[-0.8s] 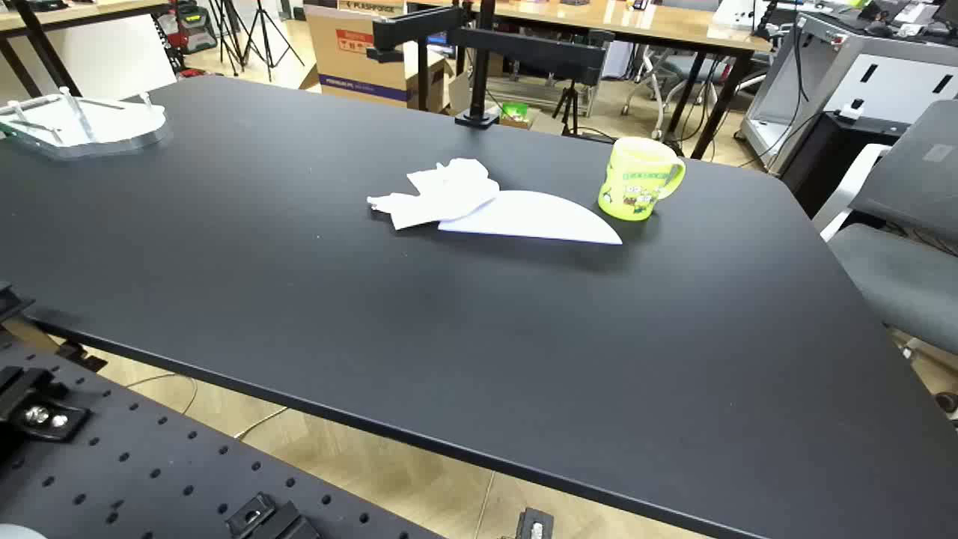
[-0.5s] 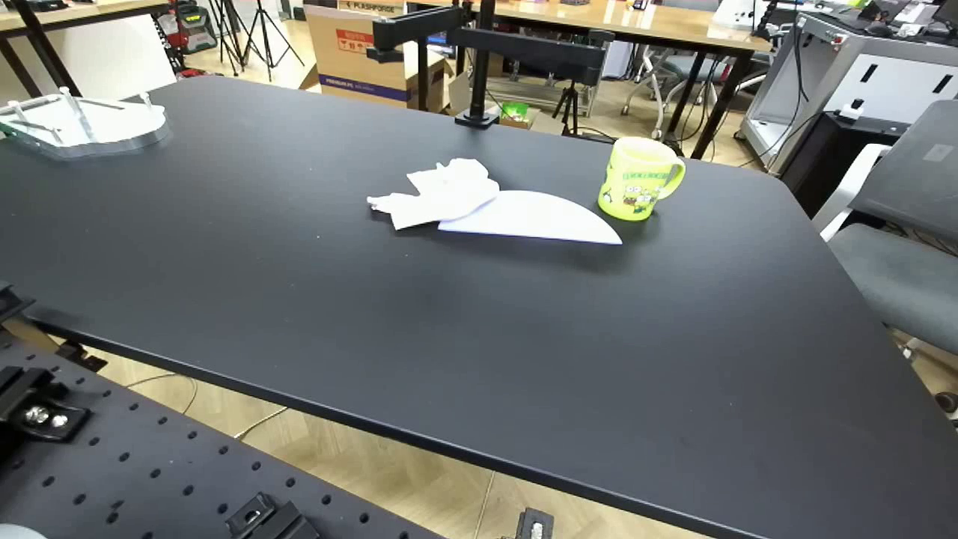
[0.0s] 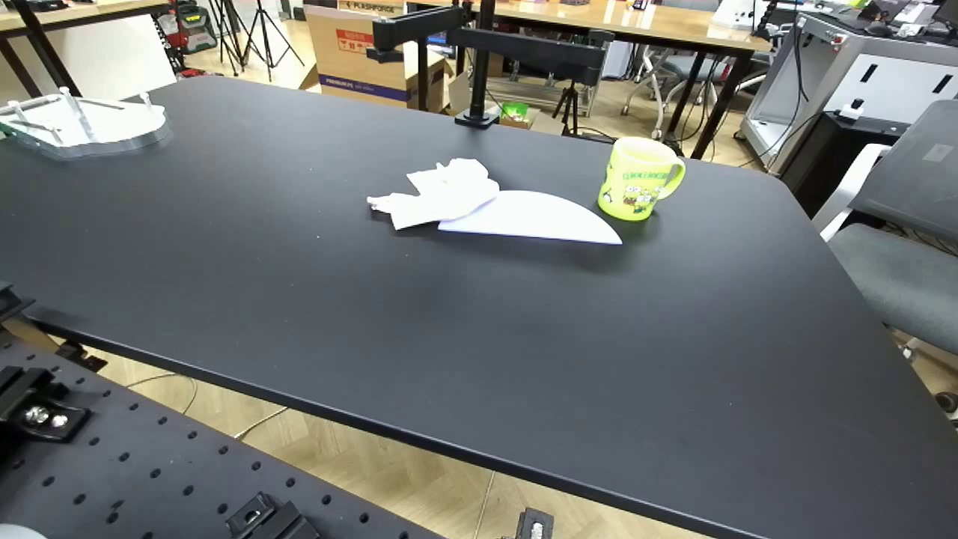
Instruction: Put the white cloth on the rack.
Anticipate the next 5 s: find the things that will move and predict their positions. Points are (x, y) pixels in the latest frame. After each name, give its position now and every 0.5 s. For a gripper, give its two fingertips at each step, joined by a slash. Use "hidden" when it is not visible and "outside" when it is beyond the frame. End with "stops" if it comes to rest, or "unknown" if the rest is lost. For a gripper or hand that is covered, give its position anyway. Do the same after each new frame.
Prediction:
gripper: outside outside (551, 33)/(431, 29) (553, 50)/(445, 46) (523, 75)/(437, 76) (515, 78)/(448, 77) (520, 75)/(465, 85) (495, 75)/(467, 103) (479, 89)/(453, 118) (477, 136)/(449, 165) (474, 175)/(462, 208)

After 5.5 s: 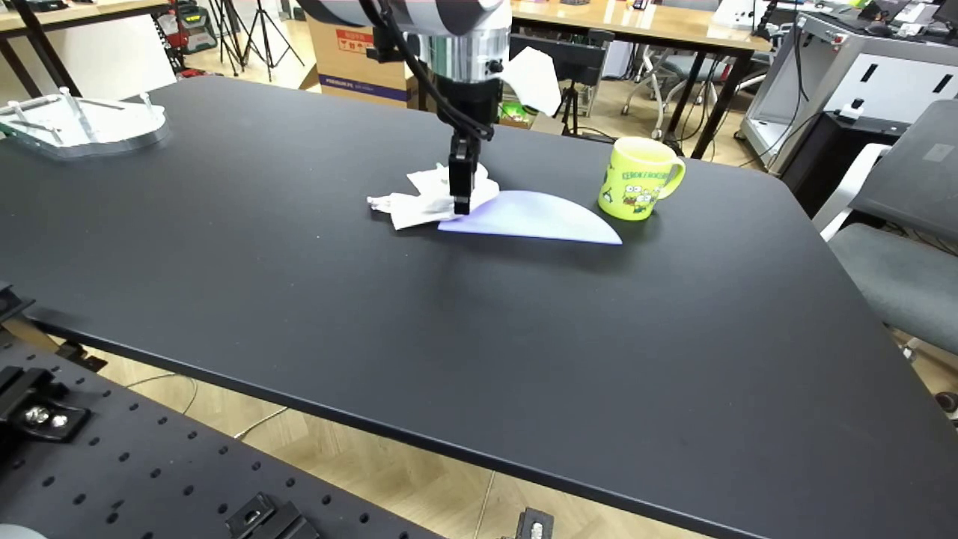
white cloth: (439, 195) (439, 193) (443, 190) (466, 122) (455, 21) (426, 20) (401, 20) (400, 21) (392, 28) stops
gripper: (467, 190)/(463, 214) (468, 204)/(467, 211) (474, 196)/(474, 197) (493, 87)/(492, 88) outside outside outside outside outside (382, 9)/(376, 8) outside

